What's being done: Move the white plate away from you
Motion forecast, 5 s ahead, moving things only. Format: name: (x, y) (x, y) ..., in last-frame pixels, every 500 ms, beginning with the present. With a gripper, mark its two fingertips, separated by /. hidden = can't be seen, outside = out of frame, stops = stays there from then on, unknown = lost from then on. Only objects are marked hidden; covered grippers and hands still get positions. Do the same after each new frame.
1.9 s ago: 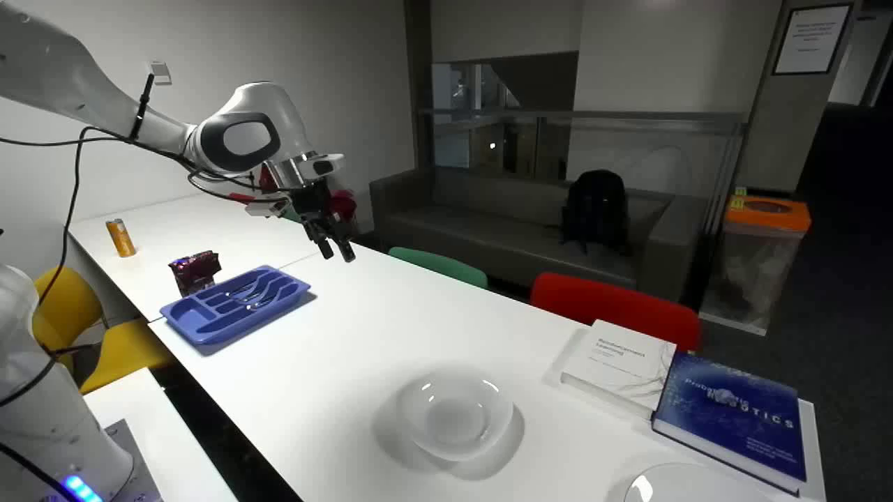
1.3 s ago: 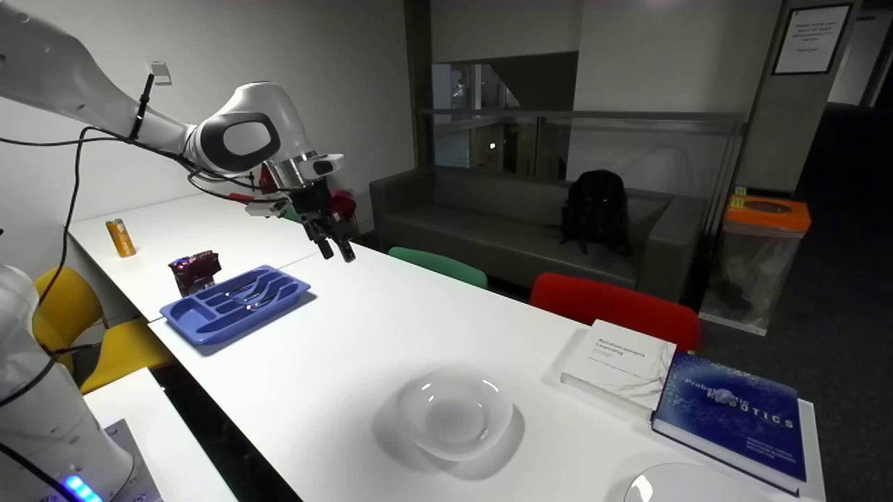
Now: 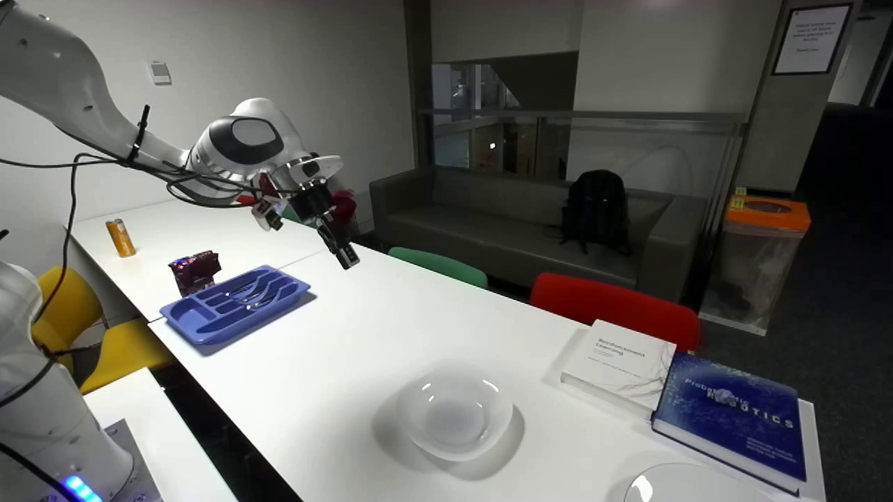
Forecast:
gripper: (358, 264)/(352, 268) (358, 267)/(352, 271) (358, 267)/(352, 271) (358, 267)/(352, 271) (356, 278)/(352, 281) (373, 284)/(365, 291) (400, 291)/(389, 298) (414, 305)/(401, 313) (414, 324)/(401, 332) stops

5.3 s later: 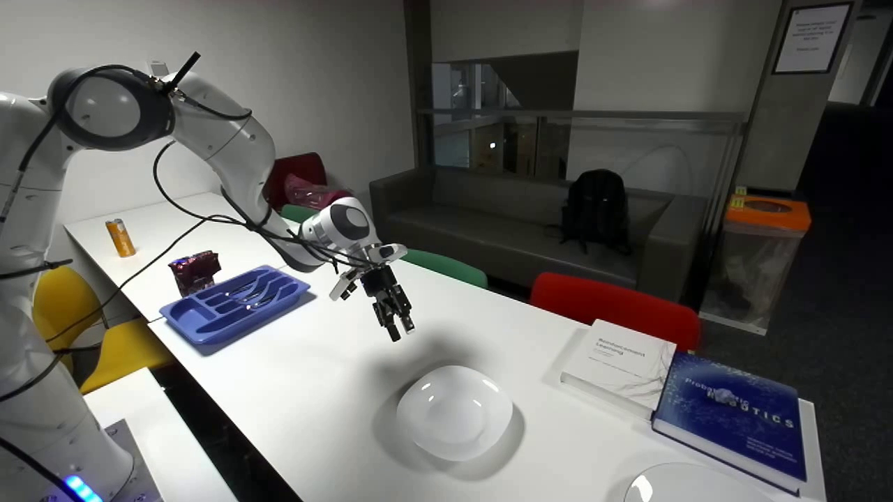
gripper: (413, 332)/(399, 340) (413, 348)/(400, 355) (419, 355)/(405, 363) (427, 355)/(412, 364) (430, 358)/(415, 369) (434, 356)/(420, 370) (438, 355)/(423, 370) (441, 358)/(427, 373) (443, 360)/(429, 376) (447, 363)/(433, 379) (451, 367)/(436, 383)

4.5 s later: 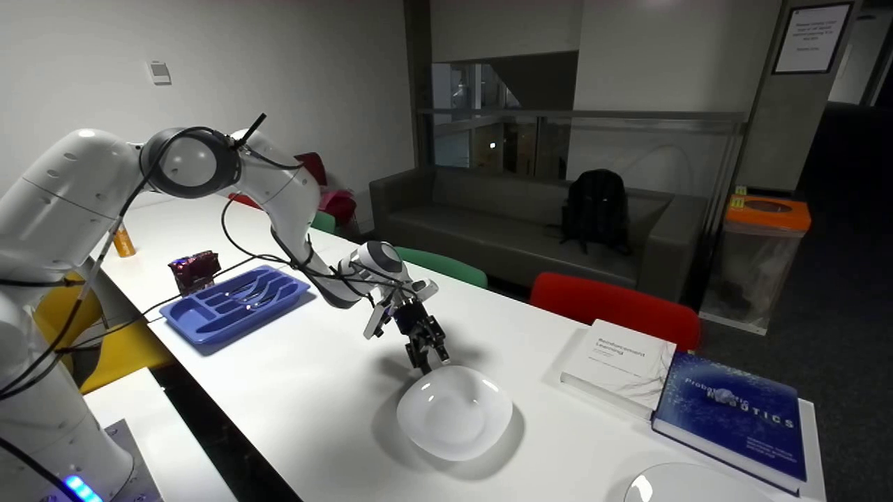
white plate: (455, 413) (455, 413) (455, 414) (455, 414) (455, 414) (455, 415) (459, 417) (466, 420) (472, 423) (467, 415) (459, 400)
gripper: (447, 363)/(433, 379) (451, 367)/(436, 383) (450, 367)/(436, 384) (451, 367)/(437, 384) (452, 367)/(437, 384) (454, 369)/(440, 385) (455, 377)/(443, 389) (452, 388)/(448, 391) (453, 389)/(451, 390) (450, 385)/(448, 386) (442, 371)/(441, 372)

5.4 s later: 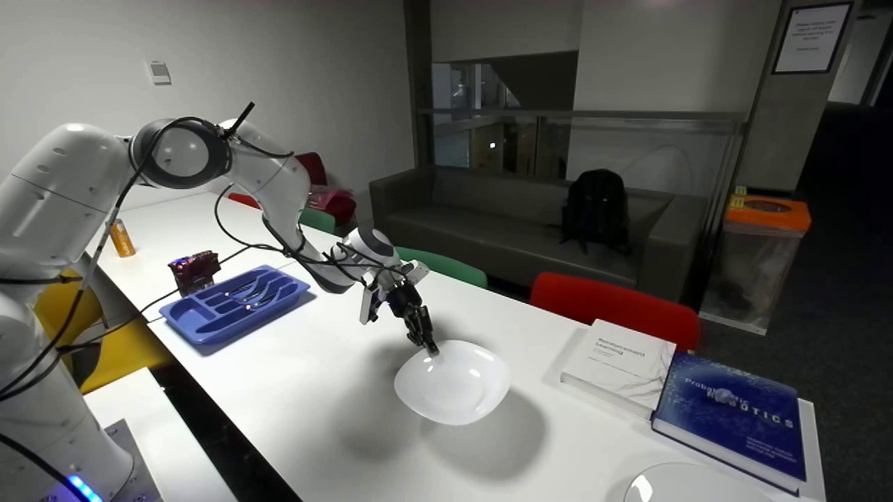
white plate: (452, 382) (436, 353) (421, 334) (412, 324) (411, 324) (415, 324) (419, 325) stops
gripper: (437, 354)/(436, 356) (422, 329)/(422, 330) (405, 313)/(405, 314) (395, 305)/(395, 306) (394, 311)/(394, 312) (399, 311)/(398, 312) (401, 308)/(401, 309) (402, 311)/(401, 312) (405, 312)/(404, 313) (408, 307)/(402, 314) (408, 294)/(398, 308)

